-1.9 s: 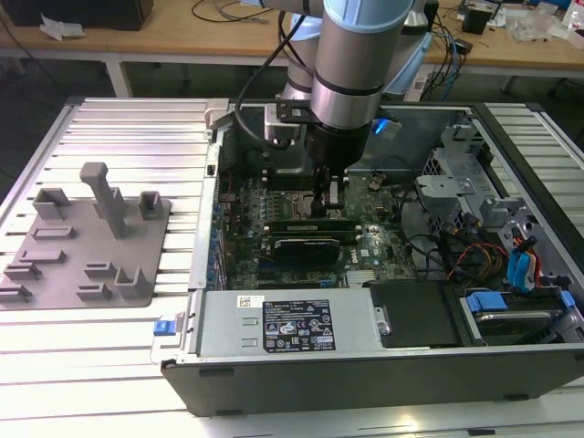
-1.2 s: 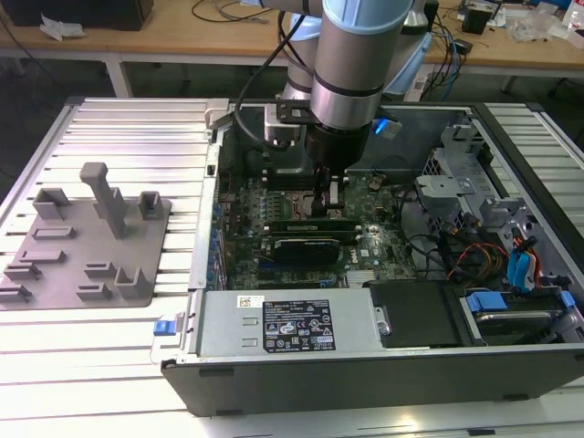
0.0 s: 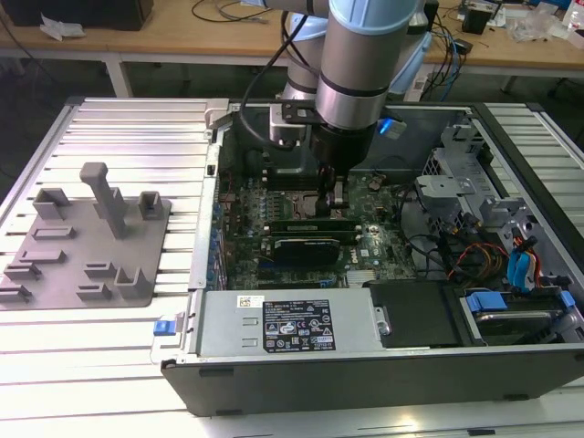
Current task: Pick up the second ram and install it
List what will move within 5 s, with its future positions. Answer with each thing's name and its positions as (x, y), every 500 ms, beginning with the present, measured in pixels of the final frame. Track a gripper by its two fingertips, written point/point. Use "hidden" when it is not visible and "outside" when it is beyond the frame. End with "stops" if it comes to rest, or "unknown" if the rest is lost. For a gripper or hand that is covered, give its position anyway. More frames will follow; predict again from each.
gripper: (312, 230)/(312, 230) (322, 230)/(322, 230) (328, 229)/(328, 229) (339, 229)/(339, 229) (345, 230)/(345, 230) (344, 232)/(344, 232) (344, 234)/(344, 234) (344, 236)/(344, 236) (343, 236)/(343, 236) (343, 237)/(343, 237) (346, 226)/(346, 226)

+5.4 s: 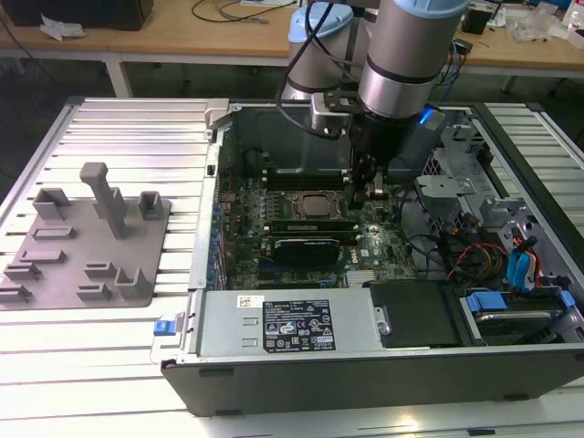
gripper: (347, 223)/(347, 223) (345, 223)/(345, 223) (338, 223)/(338, 223) (329, 223)/(329, 223) (318, 223)/(318, 223) (308, 223)/(308, 223) (293, 224)/(293, 224) (289, 229)/(289, 229) (287, 233)/(287, 233) stops

